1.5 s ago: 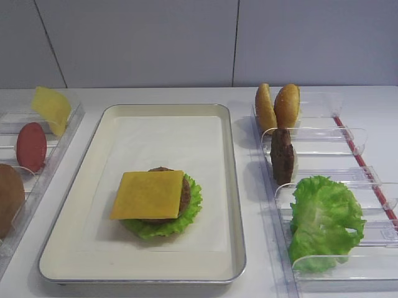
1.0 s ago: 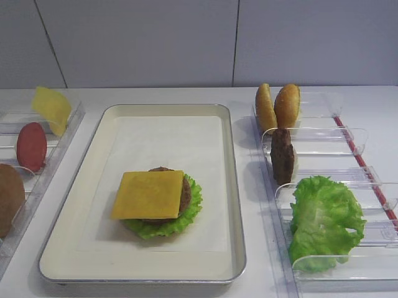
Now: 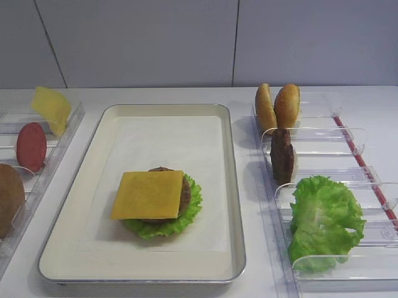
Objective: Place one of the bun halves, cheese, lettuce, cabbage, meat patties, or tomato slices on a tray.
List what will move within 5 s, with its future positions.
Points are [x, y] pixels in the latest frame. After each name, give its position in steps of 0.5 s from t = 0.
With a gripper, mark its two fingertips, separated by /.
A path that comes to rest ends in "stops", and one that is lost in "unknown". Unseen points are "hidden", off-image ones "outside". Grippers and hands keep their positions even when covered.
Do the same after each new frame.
robot's right gripper: outside outside outside outside outside outside outside [377, 27]/outside [274, 49]/[306, 32] [233, 56]/[269, 48] [247, 72]/[281, 63]

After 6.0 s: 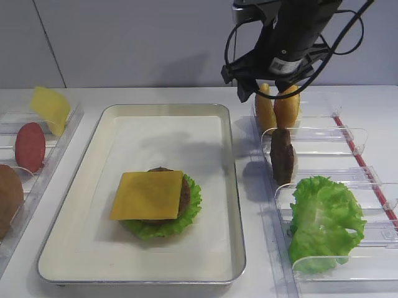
sesame top bun half: [266, 109] [266, 109] [266, 109] [266, 100] [266, 88] [253, 86] [232, 91] [211, 95] [188, 122] [160, 161] [143, 174]
robot's right gripper: [246, 96]/[274, 89] [246, 101]/[269, 94] [260, 96]/[266, 94] [260, 91]/[266, 90] [258, 63]/[264, 61] [257, 43]/[263, 43] [250, 30]/[257, 31] [224, 63]/[228, 67] [204, 91]/[206, 96] [169, 143]/[171, 147] [154, 145]/[157, 149]

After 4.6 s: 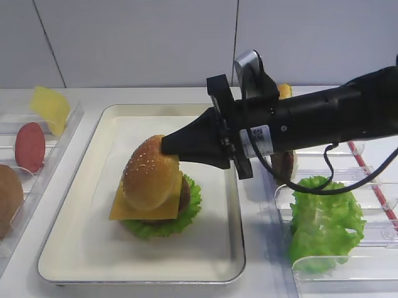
sesame top bun half: [151, 173] [140, 174] [144, 174] [147, 175] [149, 178] [152, 181] [154, 184] stops
robot's right gripper: [166, 146]/[168, 150] [154, 147]/[156, 151] [156, 147]/[159, 151] [162, 153]/[164, 157] [164, 154]/[169, 160] [167, 155]/[179, 167] [170, 161]/[185, 173] [175, 154]/[194, 172] [176, 121]/[195, 139] [241, 60]/[267, 59] [313, 4]/outside

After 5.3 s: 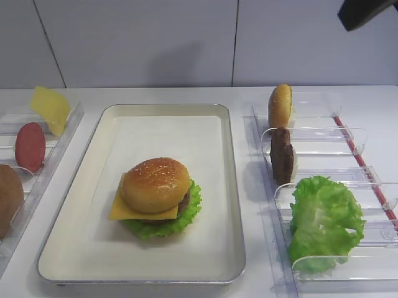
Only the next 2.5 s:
robot's right gripper: [349, 13]/[388, 6] outside outside stops

